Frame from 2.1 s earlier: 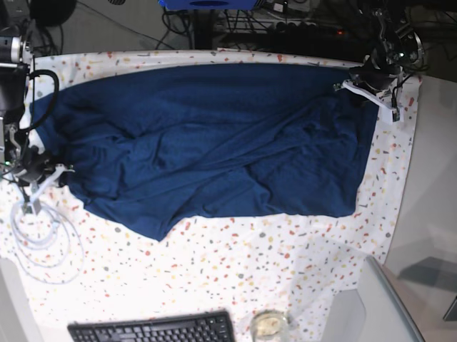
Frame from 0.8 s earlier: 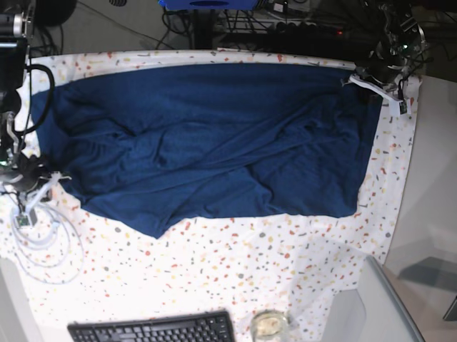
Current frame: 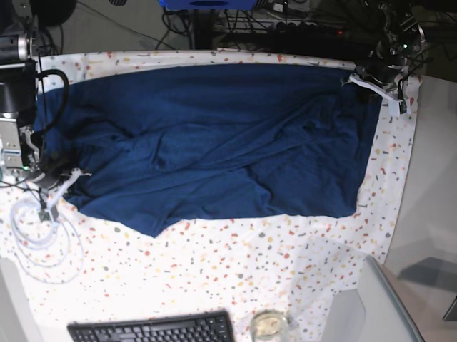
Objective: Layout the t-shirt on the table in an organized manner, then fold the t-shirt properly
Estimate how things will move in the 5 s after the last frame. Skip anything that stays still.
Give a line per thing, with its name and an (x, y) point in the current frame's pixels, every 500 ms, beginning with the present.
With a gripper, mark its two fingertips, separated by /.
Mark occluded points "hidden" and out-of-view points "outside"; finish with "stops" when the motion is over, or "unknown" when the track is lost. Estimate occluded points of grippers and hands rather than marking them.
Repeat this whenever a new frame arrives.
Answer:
robot's left gripper: (361, 101)/(360, 101) (361, 101)/(361, 101) (360, 101)/(360, 101) (387, 114)/(387, 114) (393, 115)/(393, 115) (398, 126)/(398, 126) (403, 168)/(388, 172) (372, 212)/(344, 219) (358, 212)/(335, 222) (358, 228)/(358, 228) (360, 217)/(359, 217)
robot's right gripper: (66, 192)/(66, 192) (53, 193)/(53, 193) (34, 221)/(34, 220) (80, 227)/(60, 225) (91, 219)/(70, 218) (83, 212)/(65, 210) (76, 210)/(74, 210) (75, 210)/(74, 210) (76, 210)/(74, 210) (78, 209)/(77, 209) (79, 219)/(78, 219)

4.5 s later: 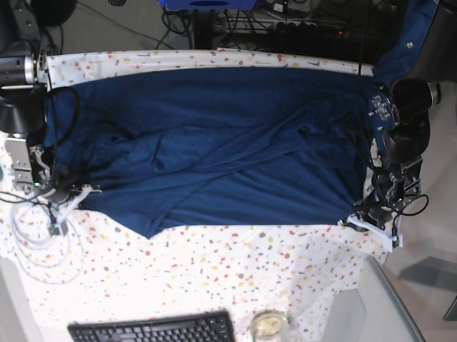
navy blue t-shirt: (211, 148) (211, 148) (211, 149) (211, 149) (211, 149) (211, 149) (211, 150) (211, 150) (211, 149) (211, 138) (212, 128)
robot's left gripper: (358, 228)/(358, 228) (360, 217)/(359, 217) (368, 213)/(368, 213) (366, 213)/(366, 213) (366, 213)/(365, 213) (366, 213)/(366, 213) (367, 214)/(367, 214) (369, 223)/(369, 223) (368, 217)/(368, 218) (369, 188)/(369, 188) (381, 171)/(381, 171)
robot's right gripper: (78, 209)/(77, 209) (79, 219)/(78, 219) (76, 220)/(75, 220) (80, 217)/(73, 217) (90, 235)/(66, 236) (92, 216)/(70, 218) (82, 230)/(81, 230) (75, 229)/(74, 229) (74, 226)/(74, 226) (66, 192)/(65, 192) (57, 165)/(56, 166)

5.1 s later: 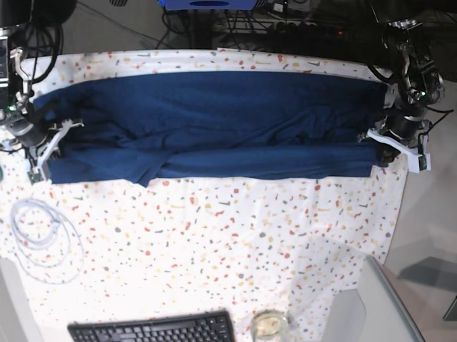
robot's left gripper: (381, 163)/(381, 164) (387, 148)/(386, 148) (388, 149)/(387, 149) (381, 132)/(381, 132) (381, 125)/(380, 125) (377, 128)/(376, 128) stops
robot's right gripper: (57, 162)/(56, 162) (68, 145)/(67, 145) (70, 141)/(70, 141) (69, 129)/(69, 129) (68, 134)/(67, 134) (69, 132)/(65, 133) (59, 175)/(49, 175) (48, 164)/(47, 164) (109, 183)/(99, 186) (161, 190)/(139, 196) (149, 181)/(145, 182)

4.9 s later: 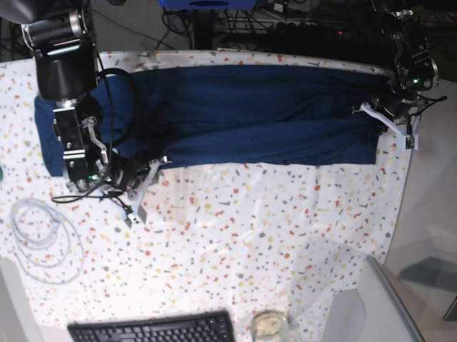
robot's left gripper: (376, 130)/(375, 130) (376, 128)/(375, 128) (378, 129)/(377, 129) (378, 129)/(377, 130) (378, 129)/(377, 129) (379, 132)/(379, 132) (381, 131)/(374, 132) (394, 137)/(374, 137) (355, 138)/(355, 138) (354, 122)/(354, 122) (365, 130)/(364, 130)
robot's right gripper: (156, 181)/(138, 185) (141, 172)/(141, 172) (143, 126)/(142, 126) (137, 110)/(137, 110) (138, 97)/(137, 97) (139, 122)/(120, 129) (96, 140)/(96, 140) (70, 149)/(70, 149) (65, 158)/(64, 158) (50, 154)/(49, 154) (43, 166)/(43, 166)

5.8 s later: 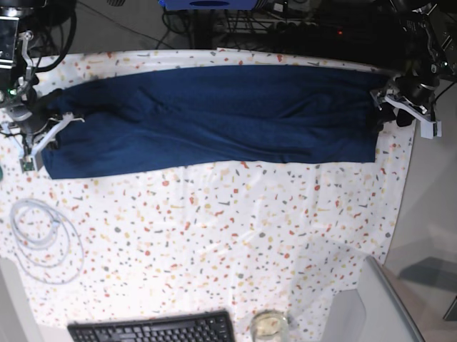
navy blue t-shirt: (208, 118) (208, 118) (208, 118) (208, 118) (204, 119) (193, 119) (183, 120) (175, 121) (167, 121) (162, 121) (161, 120)
robot's left gripper: (396, 127)/(369, 131) (395, 125)/(373, 130) (379, 129)/(356, 133) (371, 128)/(356, 131) (365, 127)/(363, 127) (363, 140)/(361, 140) (277, 131)/(274, 131) (230, 132)/(228, 131) (207, 136)/(204, 135) (180, 136)/(178, 135) (181, 135)/(178, 134)

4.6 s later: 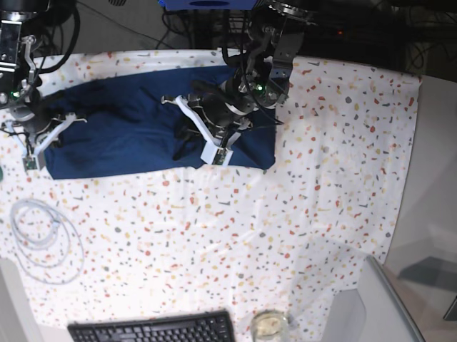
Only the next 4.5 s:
robot's left gripper: (178, 136)/(176, 135) (181, 135)/(178, 134) (181, 139)/(178, 138) (182, 137)/(166, 131) (149, 136)/(126, 121) (317, 121)/(317, 121) (417, 89)/(417, 89) stops
robot's right gripper: (58, 149)/(58, 149) (58, 148)/(58, 148) (58, 148)/(58, 148) (58, 148)/(58, 148) (58, 148)/(58, 148) (143, 138)/(143, 138) (210, 121)/(210, 121) (155, 112)/(155, 112) (196, 111)/(195, 111) (163, 92)/(163, 92)

